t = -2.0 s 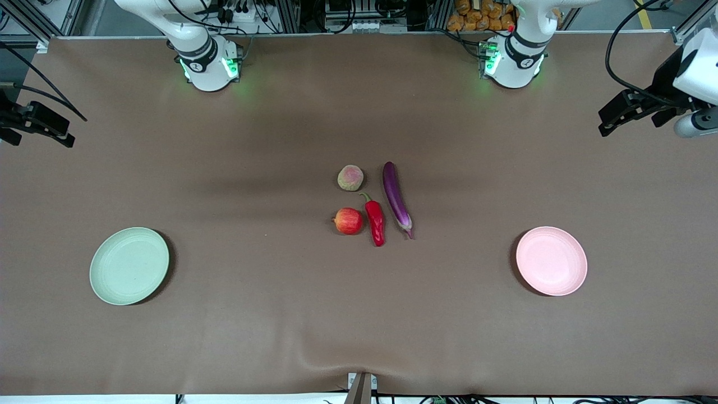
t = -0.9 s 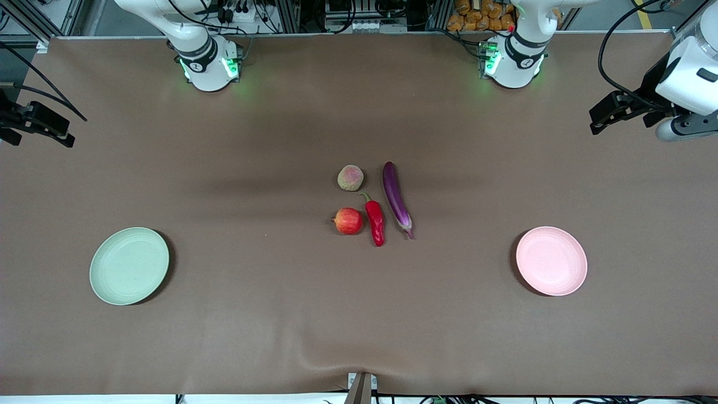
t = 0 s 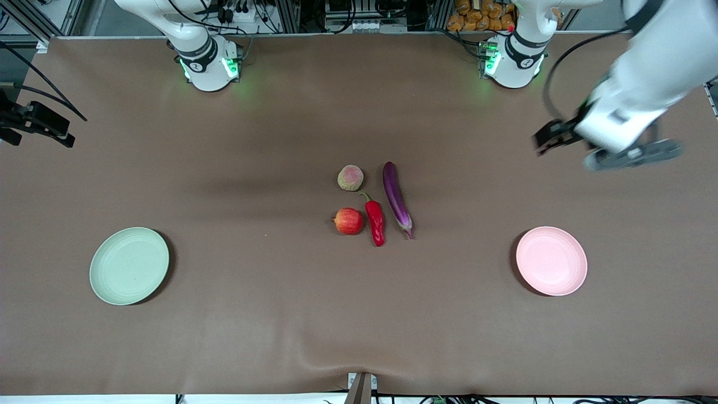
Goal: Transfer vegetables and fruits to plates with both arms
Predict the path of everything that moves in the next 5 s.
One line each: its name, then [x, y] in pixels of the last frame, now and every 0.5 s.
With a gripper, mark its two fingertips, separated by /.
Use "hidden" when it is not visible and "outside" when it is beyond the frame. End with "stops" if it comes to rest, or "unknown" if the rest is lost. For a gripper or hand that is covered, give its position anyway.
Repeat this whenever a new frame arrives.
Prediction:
purple eggplant: [397, 199] [397, 199] [397, 199] [398, 199] [421, 205] [491, 219] [562, 231] [560, 239] [555, 244] stops
robot's left gripper: [541, 152]/[586, 145] [421, 186]/[453, 171] [386, 193]/[412, 177] [382, 202]/[403, 190] [395, 205]/[406, 199] [492, 222]/[504, 219] [560, 230]/[572, 228] [551, 237]/[563, 235] [548, 243]/[574, 240] [507, 241]/[538, 233] [430, 229]/[459, 217]
robot's right gripper: [22, 141]/[71, 143] [22, 141]/[71, 143] [22, 141]/[71, 143] [37, 143]/[87, 142] [37, 143]/[87, 142] [37, 144]/[87, 144] [105, 178]/[149, 173] [182, 199]/[221, 197] [271, 206]/[304, 212] [309, 192]/[338, 198] [332, 170]/[360, 175]

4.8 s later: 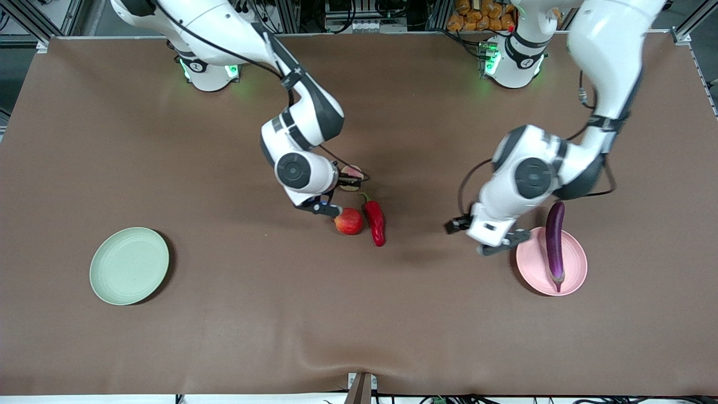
red chili pepper: [375, 221] [375, 221] [375, 221] [375, 221] [392, 221] [461, 222] [529, 229] [543, 244] [542, 253] stops
pink-green peach: [350, 177] [350, 177] [350, 177] [335, 173] [270, 182] [182, 216] [143, 239] [140, 250] [139, 251] [139, 251] hidden
robot's left gripper: [455, 231]/[484, 220] [406, 231]/[433, 219] [377, 228]/[399, 220] [371, 229]/[387, 223] [375, 232]/[382, 229] [458, 228]/[467, 225] [552, 240]/[562, 238] [544, 252]/[553, 251] [555, 259]/[586, 254] [617, 198]/[665, 191] [620, 138]/[670, 130]
robot's right gripper: [324, 176]/[352, 181] [335, 169]/[363, 174] [341, 176]/[363, 180] [330, 167]/[352, 172] [261, 179]/[286, 183] [159, 216]/[185, 217] [122, 248]/[145, 244] [116, 253]/[144, 246] [124, 239]/[151, 234] [193, 222]/[221, 229] [274, 216]/[299, 235]

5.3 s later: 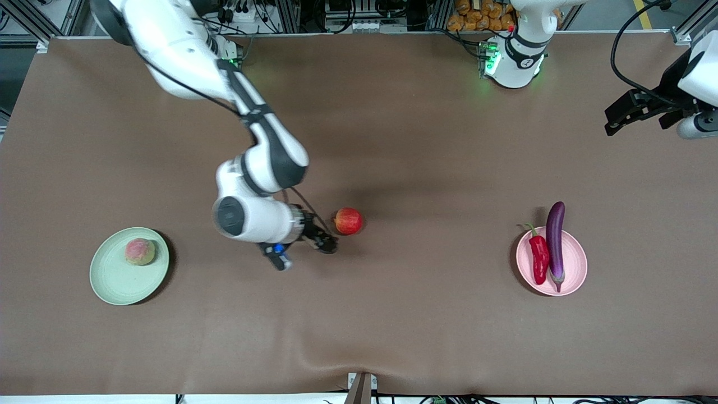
red pomegranate: [349, 221] [348, 220] [346, 218] [342, 216] [314, 217] [223, 229] [148, 250] [130, 270] [131, 277] [134, 278] [141, 276]
robot's left gripper: [609, 132]/[659, 125] [612, 123]/[660, 116] [611, 119]/[660, 112] [605, 117]/[653, 110] [601, 114]/[650, 108] [601, 114]/[650, 108] [601, 114]/[650, 108] [602, 114]/[650, 107] [604, 112]/[652, 106] stops
robot's right gripper: [315, 218]/[335, 240] [343, 208]/[362, 229] [336, 208]/[354, 230] [337, 207]/[354, 226] [308, 206]/[327, 225] [210, 223]/[235, 238] [123, 246]/[152, 250] [116, 274]/[145, 277] [102, 278]/[135, 277] [111, 271]/[146, 267] [85, 226]/[127, 219]

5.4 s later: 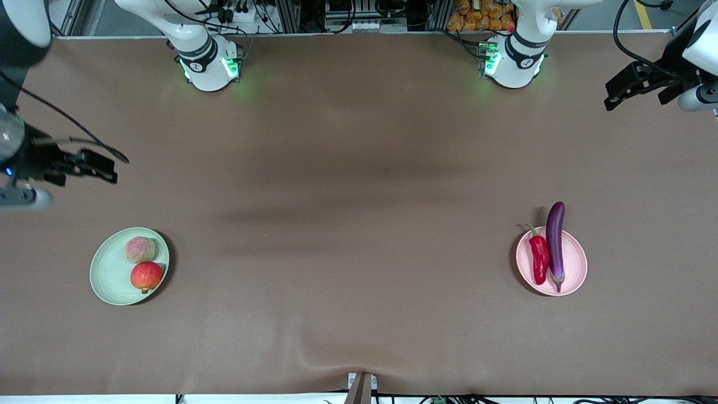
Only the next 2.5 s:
robot's right gripper: [66, 180]/[114, 177] [61, 120]/[110, 119] [56, 119]/[105, 118] [55, 123]/[104, 120] stops

